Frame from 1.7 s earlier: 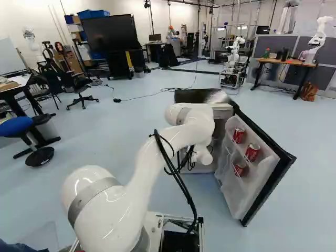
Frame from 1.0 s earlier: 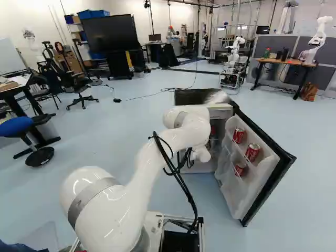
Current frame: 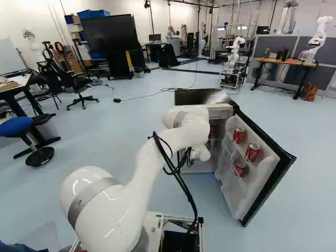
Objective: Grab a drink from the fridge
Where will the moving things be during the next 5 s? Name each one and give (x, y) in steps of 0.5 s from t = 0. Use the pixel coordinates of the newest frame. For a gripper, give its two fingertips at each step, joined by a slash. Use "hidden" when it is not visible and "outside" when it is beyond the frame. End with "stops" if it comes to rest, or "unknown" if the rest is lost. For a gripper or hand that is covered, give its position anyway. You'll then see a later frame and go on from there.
robot gripper: (194, 133)/(203, 133) (195, 131)/(203, 131) (195, 130)/(204, 130) (195, 131)/(204, 131) (195, 132)/(205, 132) (195, 133)/(205, 133) (194, 132)/(205, 132) (194, 132)/(205, 132) (194, 129)/(205, 129) (194, 126)/(205, 126) (195, 123)/(206, 123)

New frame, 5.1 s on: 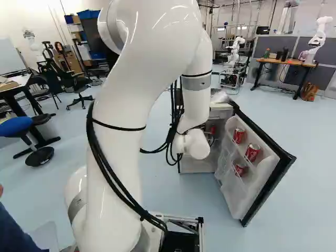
robot gripper: (195, 122)/(206, 122) (195, 118)/(206, 118) (194, 115)/(205, 115) (193, 112)/(204, 112) (192, 108)/(203, 108) (191, 103)/(202, 103) (190, 101)/(201, 101) (189, 99)/(200, 99) (188, 98)/(200, 98) (185, 98)/(204, 98) (184, 97)/(209, 97)

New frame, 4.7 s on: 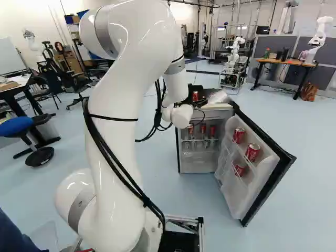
robot gripper: (183, 98)/(206, 98) (185, 97)/(210, 97) (187, 96)/(214, 95) (192, 94)/(220, 93) (204, 91)/(234, 92) (218, 92)/(246, 98) (229, 96)/(256, 105) (236, 101)/(261, 114) (243, 107)/(266, 123) (252, 109)/(275, 126) (261, 110)/(284, 131)

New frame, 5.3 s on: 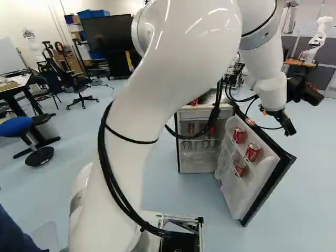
black mini fridge door with white shelves: (251, 163) (251, 163) (250, 164) (245, 165) (236, 166) (221, 164) (212, 158) (209, 153) (208, 150) (207, 147) (206, 145)
robot gripper: (264, 113)/(287, 135) (264, 121)/(285, 144) (262, 127)/(281, 151) (258, 129)/(276, 153) (252, 132)/(269, 156) (244, 135)/(260, 160) (236, 138)/(251, 164) (230, 143)/(248, 168) (224, 147)/(248, 170) (218, 148)/(247, 165) (210, 150)/(240, 159)

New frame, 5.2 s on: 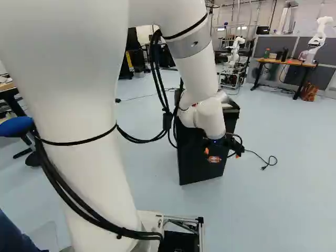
robot gripper: (207, 151)/(237, 156) (197, 154)/(224, 151) (189, 148)/(215, 144) (180, 142)/(205, 137) (177, 135)/(201, 131) (176, 132)/(200, 129) (176, 132)/(200, 129) (176, 130)/(200, 128) (177, 129)/(200, 127) (177, 127)/(200, 125) (177, 125)/(200, 124)

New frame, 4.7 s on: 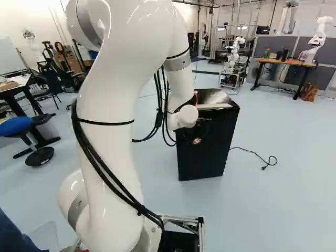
robot gripper: (177, 126)/(200, 124) (177, 125)/(200, 123) (177, 124)/(200, 123) (177, 124)/(200, 123) (175, 126)/(198, 125) (171, 127)/(196, 127) (169, 124)/(197, 123) (171, 116)/(199, 115) (175, 108)/(202, 107) (179, 103)/(205, 103) (183, 100)/(206, 100)

